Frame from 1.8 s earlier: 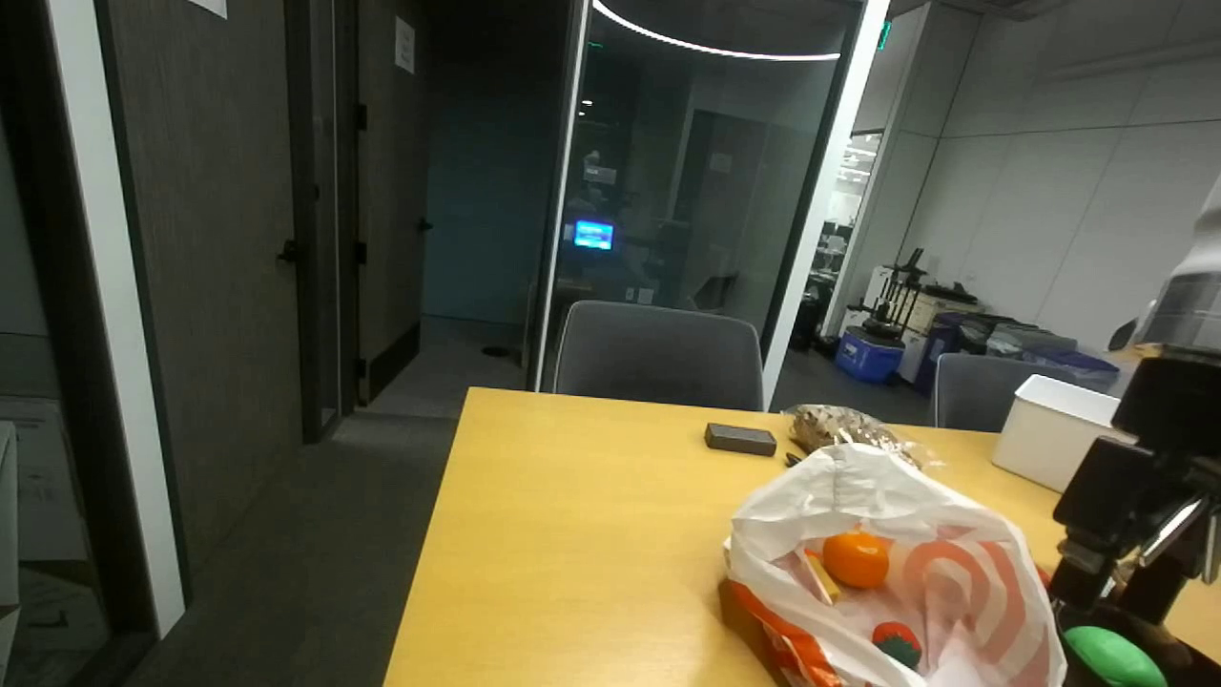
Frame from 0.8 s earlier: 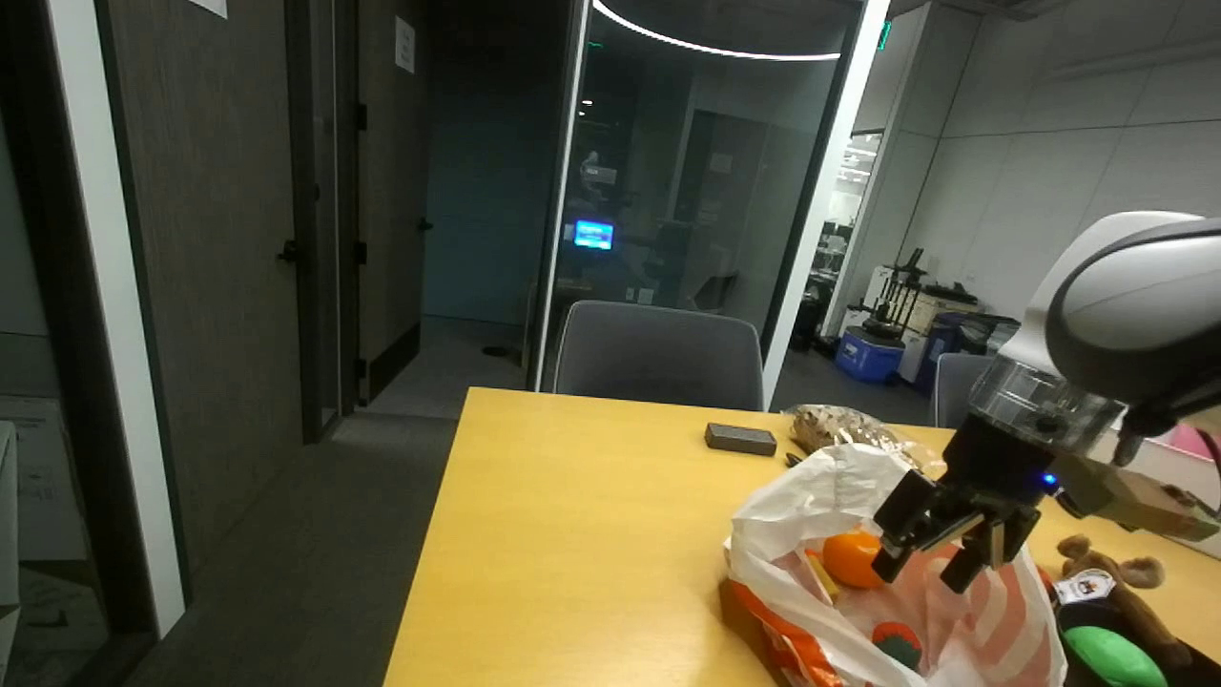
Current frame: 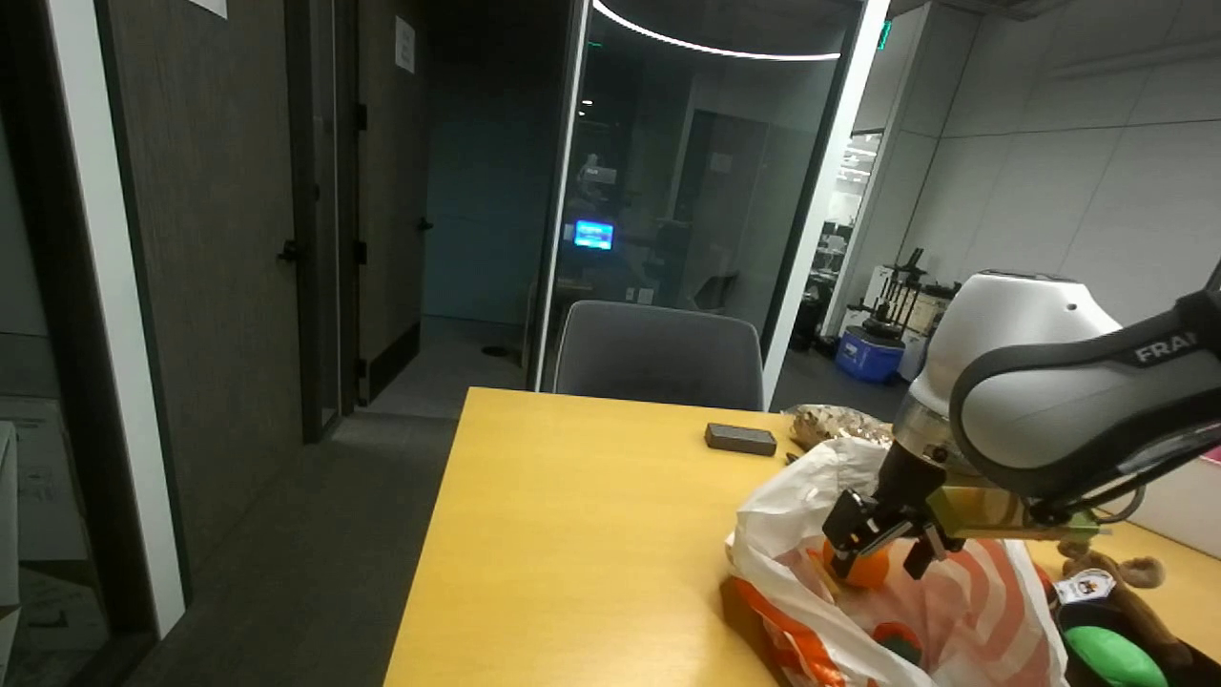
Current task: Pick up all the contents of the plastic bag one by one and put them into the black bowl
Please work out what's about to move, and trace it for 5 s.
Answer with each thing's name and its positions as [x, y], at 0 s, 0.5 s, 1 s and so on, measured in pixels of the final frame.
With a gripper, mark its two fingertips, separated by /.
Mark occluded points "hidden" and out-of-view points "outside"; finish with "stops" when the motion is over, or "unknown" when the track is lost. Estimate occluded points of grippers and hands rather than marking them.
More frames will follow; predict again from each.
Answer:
yellow and red toy food: [816, 576] [816, 578] [816, 577] [815, 574] hidden [891, 563] [1036, 559] [1170, 599] [1180, 641] [1181, 651] [1181, 667]
gripper: [907, 571]/[840, 572] [895, 573]/[827, 577] [862, 575]/[796, 579] [834, 590]/[790, 590] [830, 574]/[800, 574] [877, 582]/[847, 585] [1057, 576]/[1020, 580] [1217, 624]/[1161, 618] [1209, 666]/[1151, 657] outside/[1161, 685] outside/[1121, 655]

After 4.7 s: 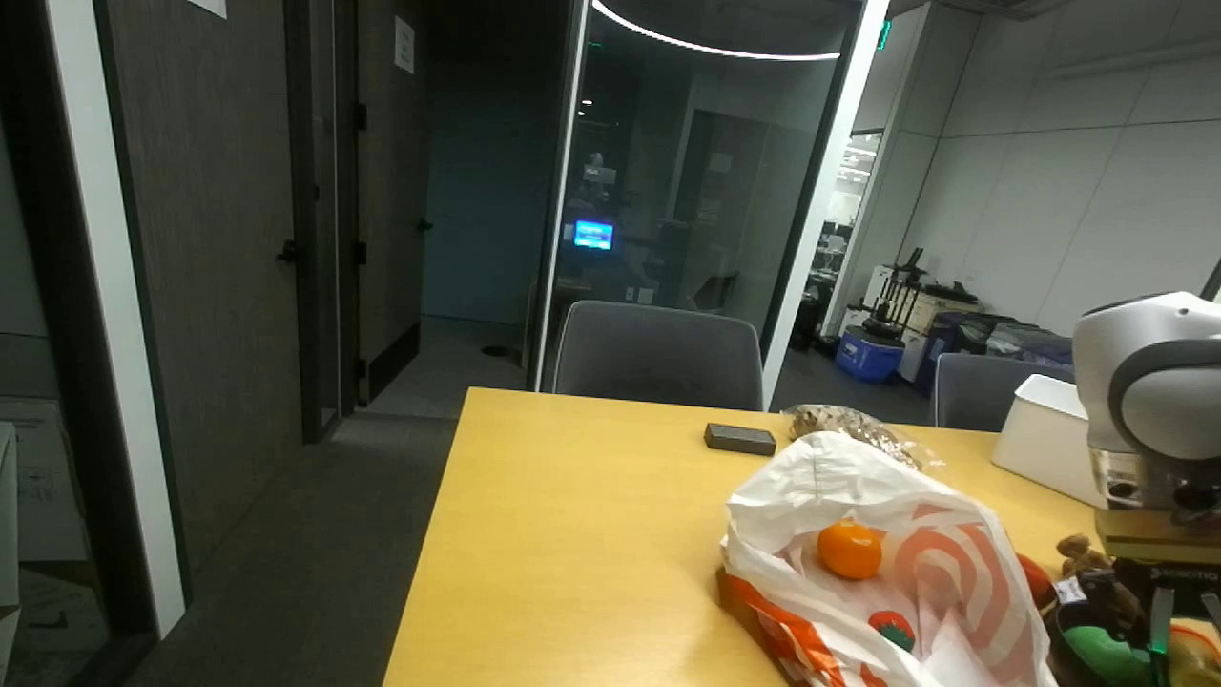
yellow and red toy food: [1183, 651] [1180, 675] stops
orange toy fruit: [851, 550] [851, 550] [851, 550] [851, 550] [851, 550] [851, 549] [853, 544] [850, 538] [847, 532] hidden [841, 525]
red toy strawberry: [891, 632] [891, 632] [891, 632] [891, 632] [891, 632] [890, 631] [883, 622] [873, 610] [864, 599] stops
white and red plastic bag: [885, 572] [885, 572] [885, 572] [885, 572] [885, 572] [885, 572] [883, 561] [873, 556] stops
gripper: outside/[1163, 685] [1201, 646]/[1075, 618] [1071, 580]/[963, 549] [924, 563]/[842, 547] [901, 567]/[828, 559] [906, 565]/[831, 554] [903, 554]/[832, 540] [897, 543]/[829, 530] [870, 550]/[814, 542] [845, 551]/[826, 549] [857, 563]/[826, 561]

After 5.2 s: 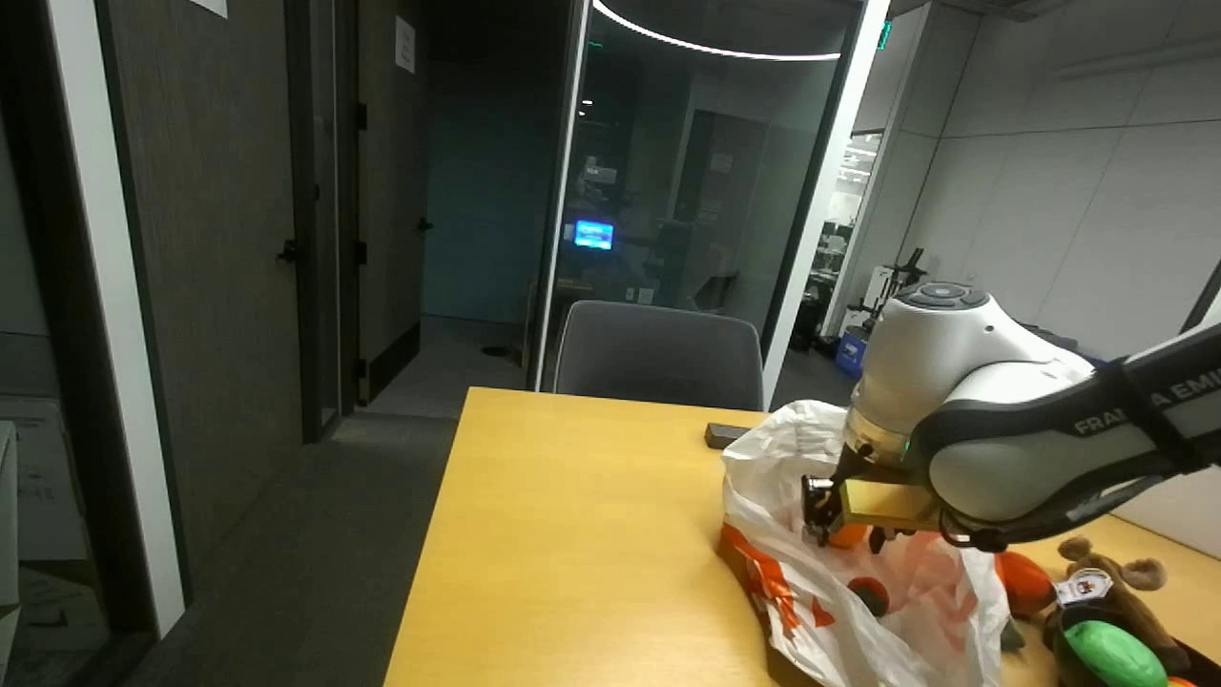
orange toy fruit: [841, 525] [838, 519] [841, 516] [844, 512] [848, 511] [851, 510] [860, 511] [853, 514] [833, 520] [896, 488] [1008, 504]
red toy strawberry: [866, 597] [866, 597] [863, 591] [856, 582] [851, 574] stops
white and red plastic bag: [866, 552] [868, 550] [863, 545] [856, 541] stops
gripper: [868, 545]/[821, 540] [898, 524]/[825, 501] [896, 528]/[828, 497] [883, 518]/[818, 491] [890, 521]/[826, 498] [887, 506]/[823, 487] [896, 521]/[842, 505] [888, 518]/[838, 501] [860, 527]/[810, 504] [917, 505]/[858, 481] [1094, 456]/[1024, 423]

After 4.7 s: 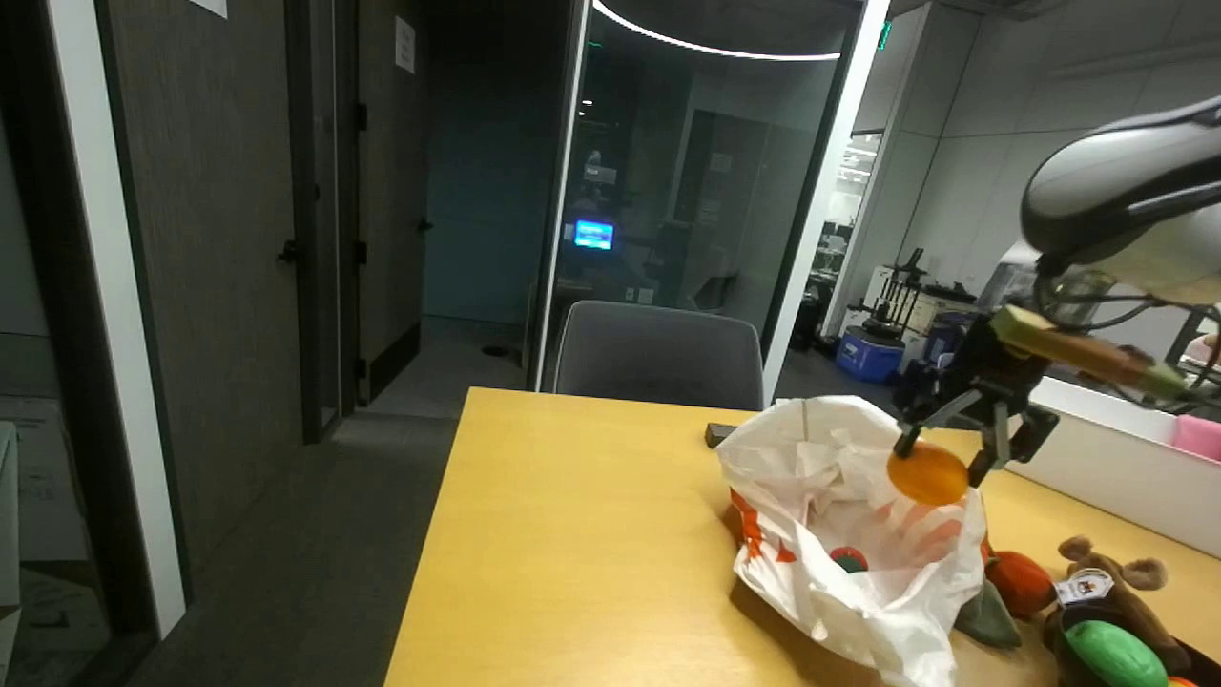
orange toy fruit: [927, 473] [1048, 519] [1152, 565] [1153, 610] [1154, 655] [1154, 679] stops
gripper: [967, 483]/[904, 458] [1153, 471]/[1076, 434] [1215, 595]/[1119, 551] outside/[1116, 632] outside/[1098, 589] [1107, 508]/[1003, 470] [925, 465]/[847, 443] [895, 515]/[825, 497] [879, 539]/[813, 520] [881, 569]/[816, 550] [865, 571]/[820, 557]

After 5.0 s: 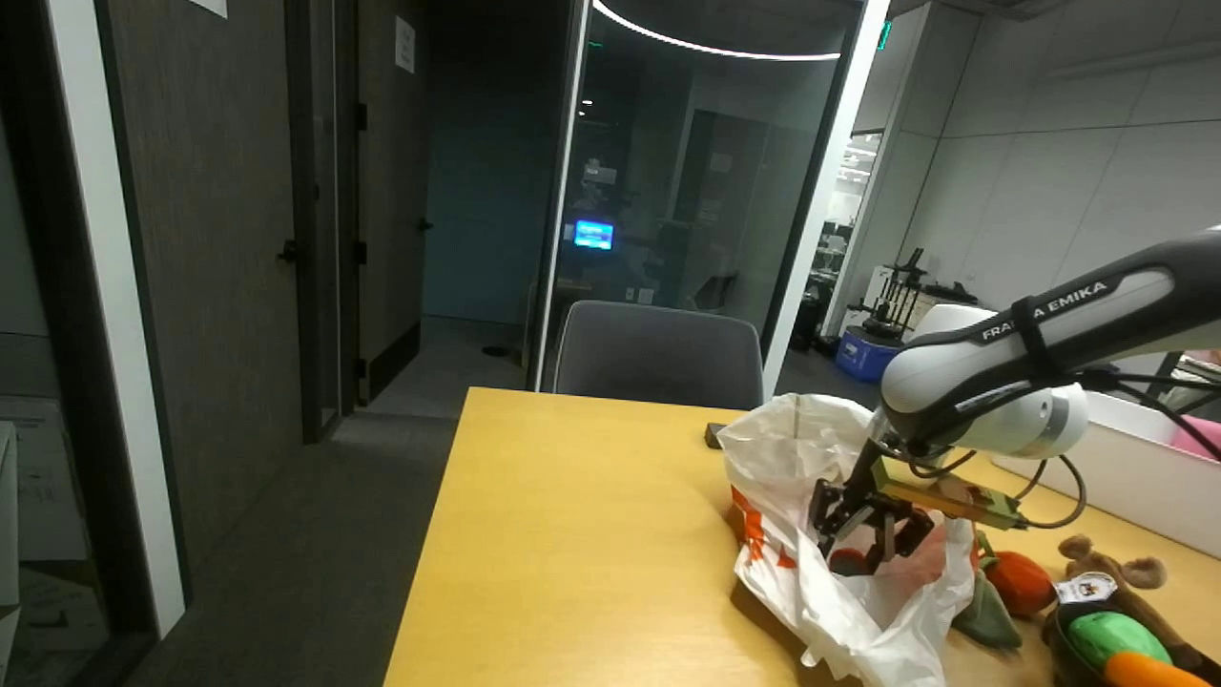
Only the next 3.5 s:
red toy strawberry: [847, 565] [856, 543] [943, 492] [1051, 501] [1117, 583] [1150, 645] [1138, 659] [1127, 681]
gripper: [865, 571]/[820, 557] [868, 547]/[833, 537] [924, 499]/[891, 481] [1071, 500]/[1029, 477] [1146, 623]/[1088, 593] [1197, 672]/[1132, 636] outside/[1120, 608] outside/[1199, 565]

